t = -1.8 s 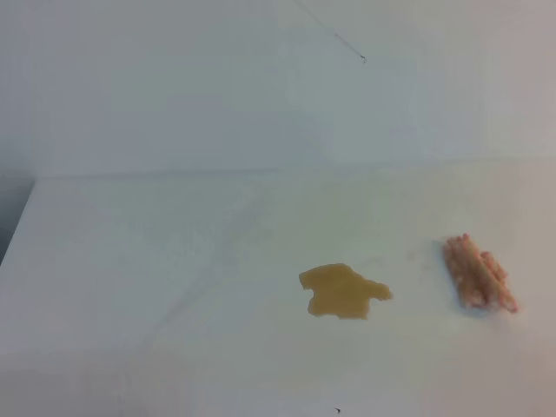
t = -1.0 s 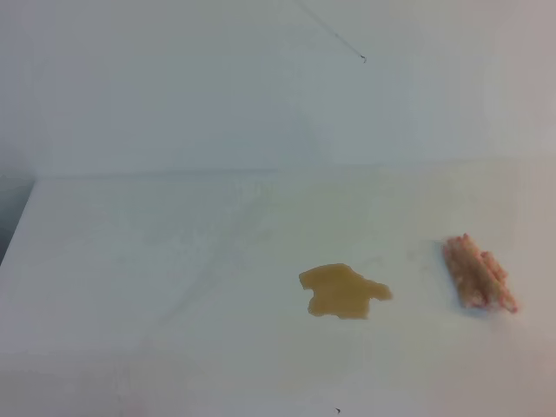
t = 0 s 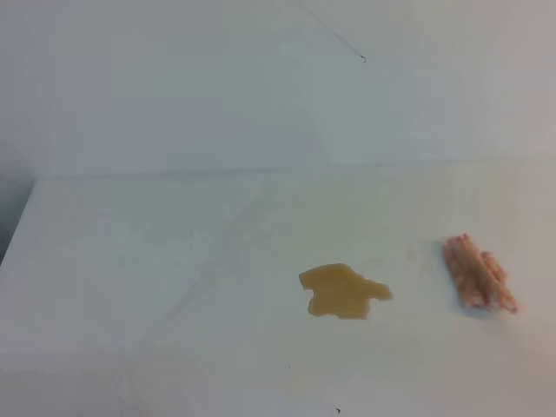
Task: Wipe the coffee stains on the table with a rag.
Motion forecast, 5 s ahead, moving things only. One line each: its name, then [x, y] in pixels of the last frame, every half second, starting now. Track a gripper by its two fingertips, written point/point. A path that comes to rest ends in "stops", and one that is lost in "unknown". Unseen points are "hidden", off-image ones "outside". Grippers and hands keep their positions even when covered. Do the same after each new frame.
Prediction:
robot's right gripper: outside outside outside outside outside outside outside [511, 221]/[553, 215] [459, 253]/[548, 241] [462, 277]/[526, 268] [485, 280]/[501, 277]

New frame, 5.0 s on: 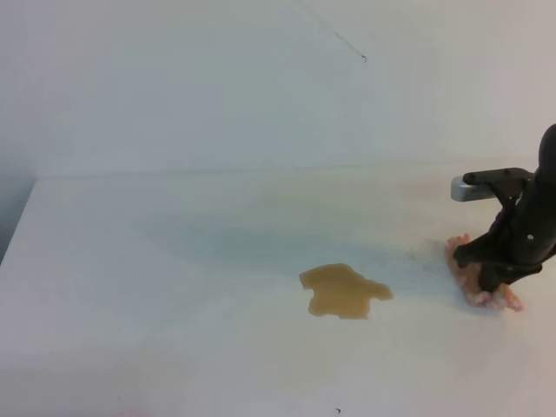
pink rag: [480, 275] [396, 277] [311, 279] [303, 293] [314, 292] [330, 283] [322, 250] [369, 232] [370, 255] [372, 277] [356, 278]
robot's right gripper: [485, 280]/[501, 277] [433, 233]/[438, 232] [314, 271]/[319, 268] [310, 298]/[314, 296] [322, 299]/[326, 296] [335, 291]/[340, 288] [327, 255]/[332, 252] [375, 236]/[380, 234] [397, 275]/[402, 273] [379, 287]/[383, 285] [359, 289]/[364, 287]

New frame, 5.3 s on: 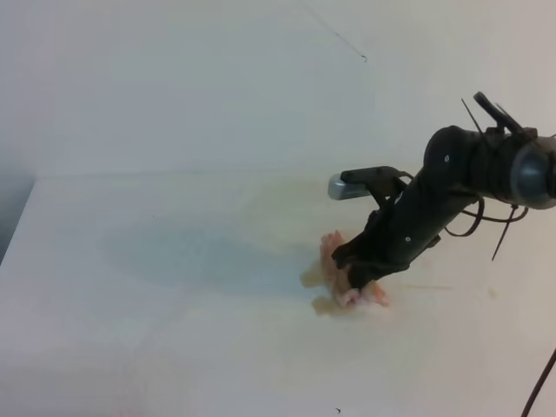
pink rag: [350, 271] [316, 271] [327, 294] [364, 272] [414, 259] [456, 204] [499, 205] [457, 243] [455, 256] stops
robot's right gripper: [352, 277]/[356, 276] [325, 285]/[330, 283] [339, 304]/[344, 302] [375, 283]/[379, 282] [425, 269]/[430, 269] [488, 206]/[493, 206] [488, 225]/[493, 225] [448, 253]/[473, 247] [454, 190]/[472, 184] outside outside

